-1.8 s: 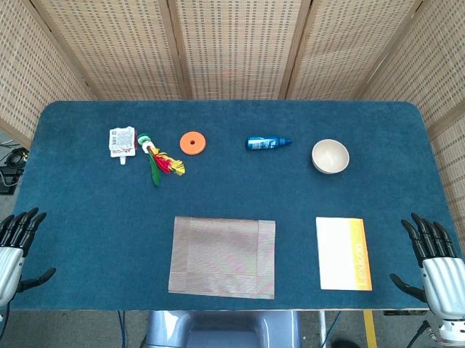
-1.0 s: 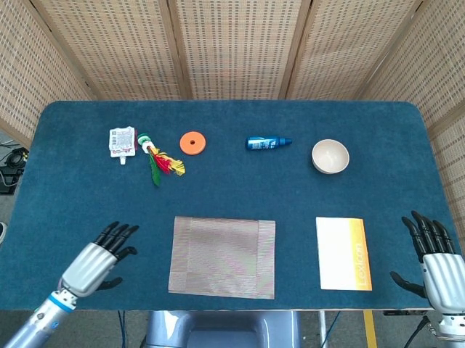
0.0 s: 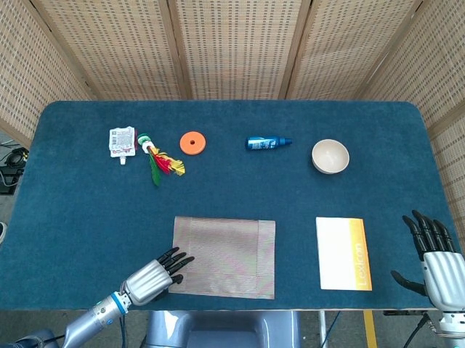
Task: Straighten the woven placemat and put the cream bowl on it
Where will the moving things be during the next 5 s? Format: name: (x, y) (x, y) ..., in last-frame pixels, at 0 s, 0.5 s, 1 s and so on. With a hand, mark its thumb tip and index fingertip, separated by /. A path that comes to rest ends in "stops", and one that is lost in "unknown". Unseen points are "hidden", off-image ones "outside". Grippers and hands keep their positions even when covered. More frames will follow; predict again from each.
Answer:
woven placemat: (222, 257) (223, 257) (224, 257) (225, 256) (225, 256) (224, 255) (219, 233) (213, 199) (214, 194) stops
left robot hand: (167, 291)/(181, 281) (168, 289)/(181, 277) (170, 288)/(183, 276) (174, 284)/(182, 278) (177, 282)/(182, 277) (184, 243)/(187, 239) (158, 183)/(160, 177) (133, 157)/(135, 152) (143, 171)/(142, 120) (100, 196)/(90, 143) (64, 220)/(48, 165)
right robot hand: (392, 272)/(403, 216) (392, 272)/(403, 216) (392, 272)/(404, 216) (392, 272)/(403, 216) (391, 272)/(403, 216) (389, 271)/(400, 217) (390, 268)/(400, 213) (390, 268)/(400, 213) (392, 267)/(401, 213) (357, 261)/(351, 214) (323, 254)/(304, 214)

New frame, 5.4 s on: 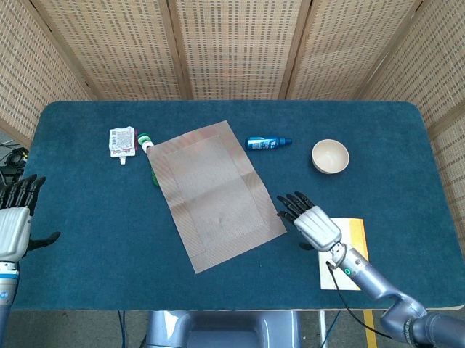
woven placemat: (215, 194) (215, 194) (215, 194) (214, 194) (208, 192) (210, 196) (223, 214) (242, 227) (250, 220) stops
left robot hand: (59, 233)/(45, 178) (61, 234)/(49, 179) (62, 233)/(51, 178) (64, 233)/(52, 178) (65, 235)/(54, 180) (66, 235)/(55, 180) (67, 237)/(57, 182) (67, 237)/(56, 182) (67, 236)/(57, 181) (85, 231)/(85, 179) (126, 220)/(143, 178)
right robot hand: (300, 245)/(278, 214) (291, 241)/(270, 212) (286, 238)/(264, 212) (282, 235)/(259, 208) (270, 228)/(256, 213) (266, 237)/(260, 229) (280, 259)/(274, 254) (310, 255)/(304, 250) (328, 219)/(315, 208) (346, 214)/(331, 185) (364, 235)/(365, 185)

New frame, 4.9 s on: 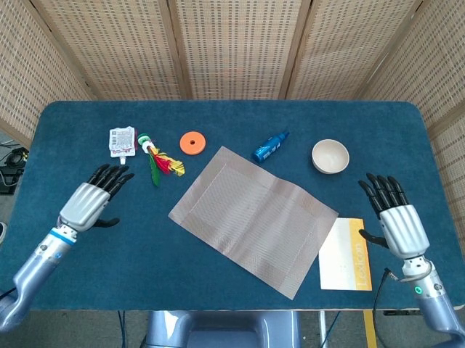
woven placemat: (254, 221) (254, 221) (254, 221) (254, 221) (255, 220) (257, 221) (253, 231) (233, 244) (230, 246) (226, 249) (224, 249)
left robot hand: (118, 220)/(134, 175) (158, 220)/(179, 191) (166, 223)/(189, 197) (175, 220)/(196, 197) (183, 212)/(200, 195) (187, 210)/(196, 202) (187, 236)/(194, 231) (173, 265)/(179, 261) (171, 271)/(177, 267) (158, 270)/(176, 252) (132, 254)/(156, 211)
right robot hand: (360, 231)/(360, 182) (376, 249)/(387, 197) (377, 250)/(387, 198) (375, 251)/(386, 198) (374, 252)/(384, 200) (373, 252)/(384, 200) (373, 254)/(384, 201) (373, 254)/(383, 202) (373, 254)/(383, 202) (374, 254)/(383, 202) (374, 250)/(382, 199)

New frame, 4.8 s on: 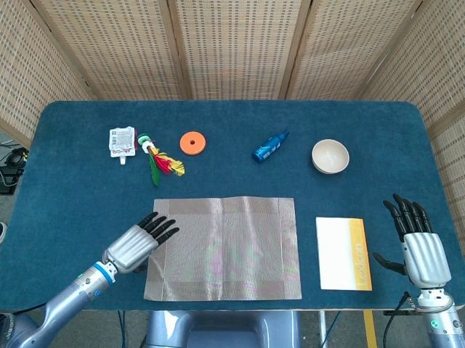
cream bowl: (331, 157) (331, 157) (331, 157) (331, 157) (331, 158) (327, 152) (284, 173) (234, 221) (221, 233) (225, 236) (225, 236)
left robot hand: (145, 268)/(179, 229) (112, 235)/(122, 185) (89, 224)/(85, 172) (85, 222)/(80, 170) (84, 221)/(79, 170) (84, 221)/(78, 169) (85, 222)/(80, 170) (84, 223)/(78, 170) (84, 223)/(77, 170) (82, 226)/(76, 173) (74, 235)/(66, 183)
right robot hand: (374, 254)/(384, 202) (373, 245)/(379, 195) (361, 212)/(362, 169) (348, 196)/(348, 159) (339, 182)/(339, 169) (330, 171)/(330, 165) (295, 193)/(294, 187) (251, 235)/(243, 225) (234, 241)/(227, 234) (278, 249)/(247, 211) (345, 226)/(337, 177)

